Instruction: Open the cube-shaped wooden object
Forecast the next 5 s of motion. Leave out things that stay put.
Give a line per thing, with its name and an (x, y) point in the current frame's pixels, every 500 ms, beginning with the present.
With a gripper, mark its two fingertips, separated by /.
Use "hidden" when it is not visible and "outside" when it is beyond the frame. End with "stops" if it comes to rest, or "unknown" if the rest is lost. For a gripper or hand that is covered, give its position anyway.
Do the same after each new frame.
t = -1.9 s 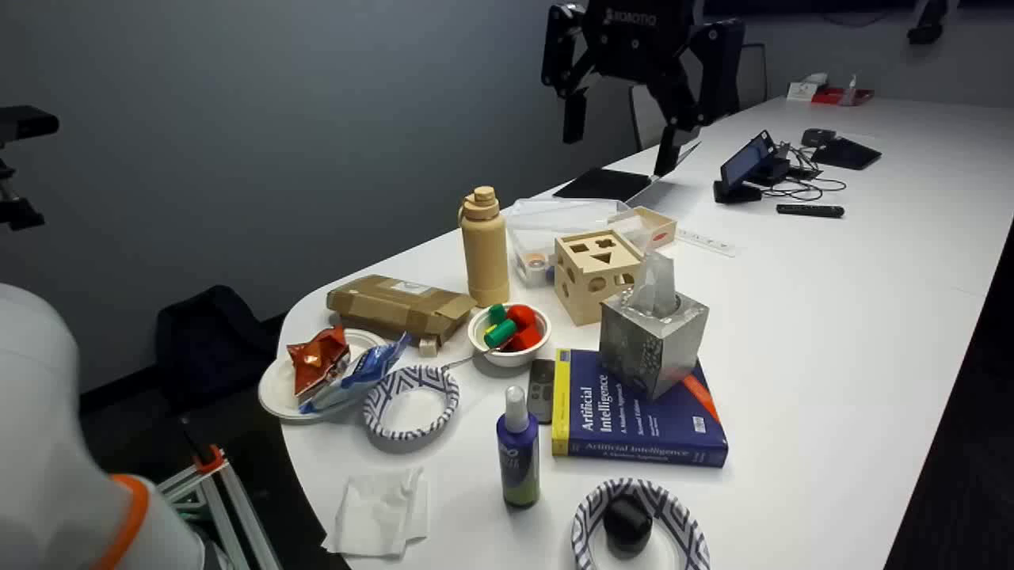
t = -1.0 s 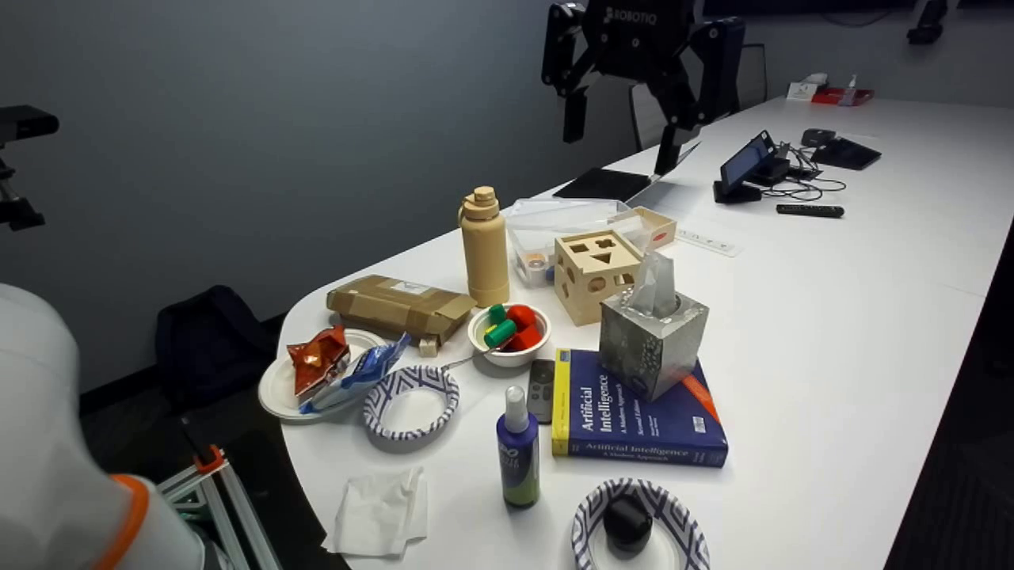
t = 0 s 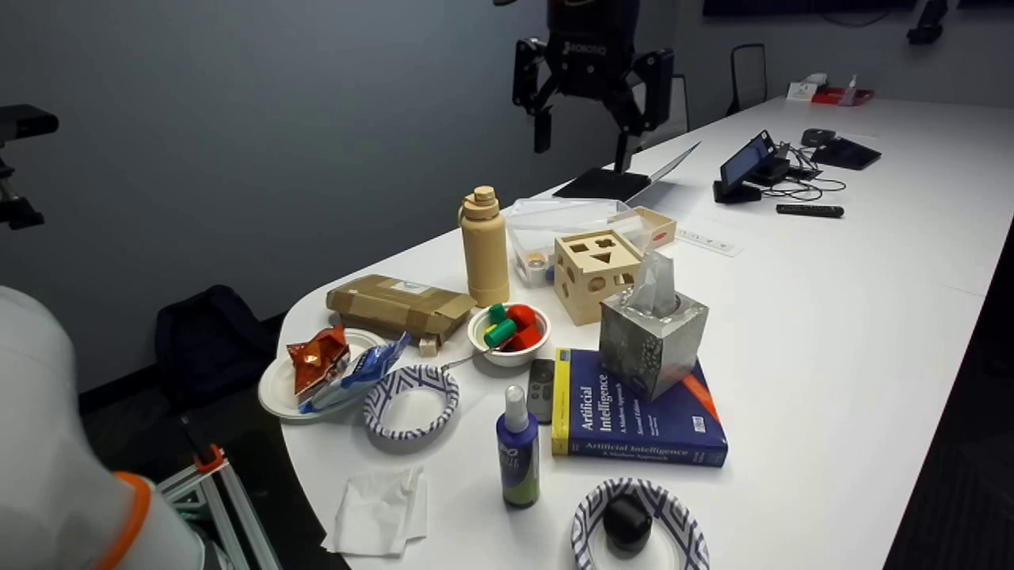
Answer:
wooden lid with shape cutouts: (599, 250) (599, 250) (599, 250) (599, 250) (599, 250) (599, 250) (599, 250) (604, 251) (609, 253) (615, 256) (619, 258)
gripper: (621, 173)/(546, 156) (565, 184)/(510, 179) (579, 235)/(531, 228) (598, 227)/(553, 220) (605, 245)/(562, 236) (612, 258)/(573, 246) (618, 271)/(583, 257) (623, 272)/(589, 258) (634, 275)/(600, 261) (642, 277)/(608, 263) (650, 280)/(615, 268)

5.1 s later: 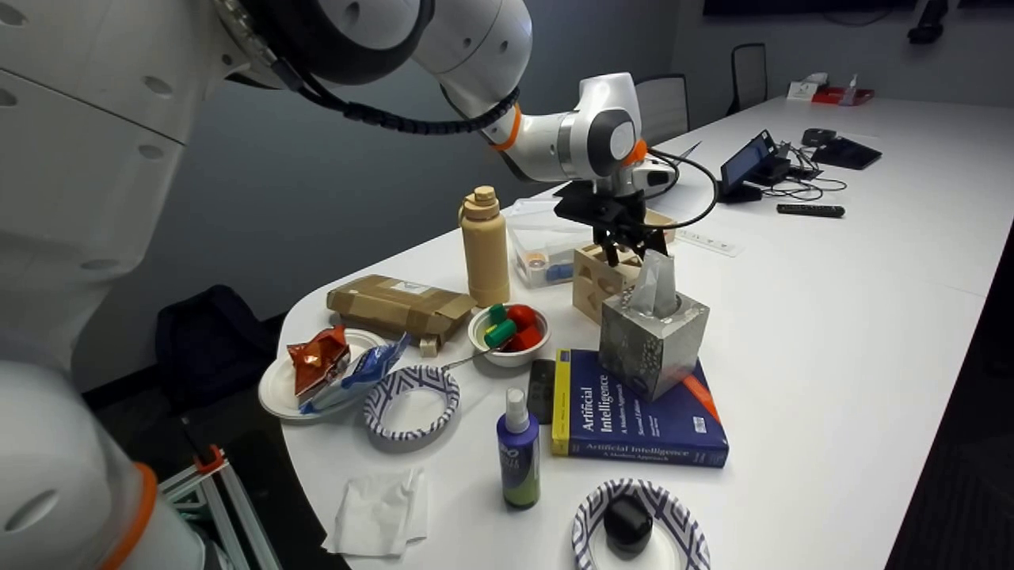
gripper: (650, 280)/(615, 268) (650, 277)/(617, 262) (651, 278)/(619, 261) (655, 279)/(624, 262) (663, 278)/(633, 261) (665, 283)/(635, 265) (674, 286)/(643, 270) (681, 285)/(648, 273) (692, 288)/(658, 277) (693, 286)/(659, 276) (694, 272)/(660, 263)

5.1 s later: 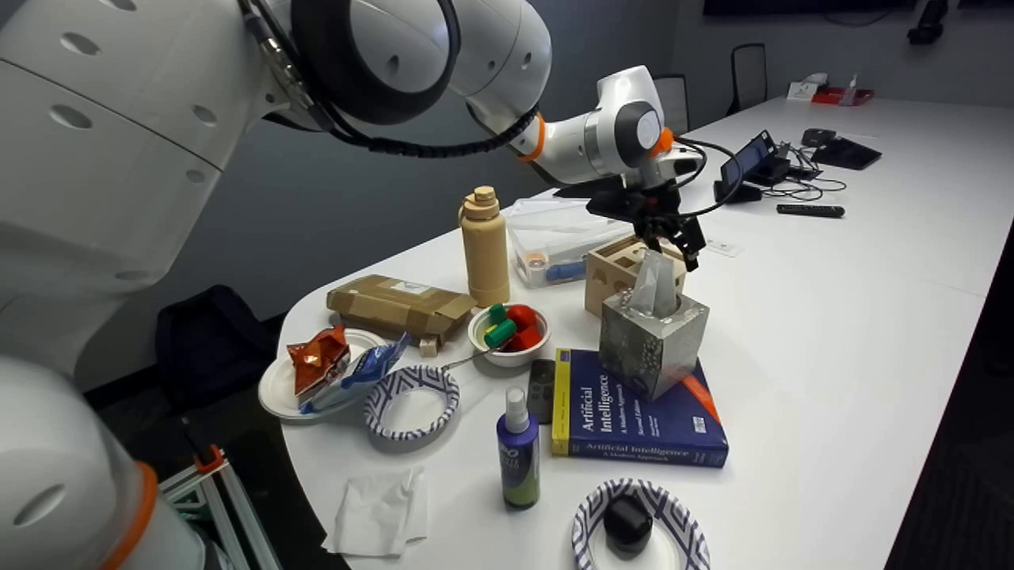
wooden lid with shape cutouts: (640, 255) (654, 256) (654, 256) (654, 256) (655, 256) (656, 256) (658, 258) (662, 260) (668, 262) (674, 265) (680, 268)
gripper: (692, 269)/(659, 259) (668, 263)/(636, 253) (663, 261)/(632, 251) (663, 263)/(632, 254) (667, 260)/(636, 250) (672, 261)/(641, 251) (675, 264)/(644, 255) (686, 267)/(654, 258) (694, 270)/(661, 262) (703, 272)/(670, 264) (707, 273)/(674, 265)

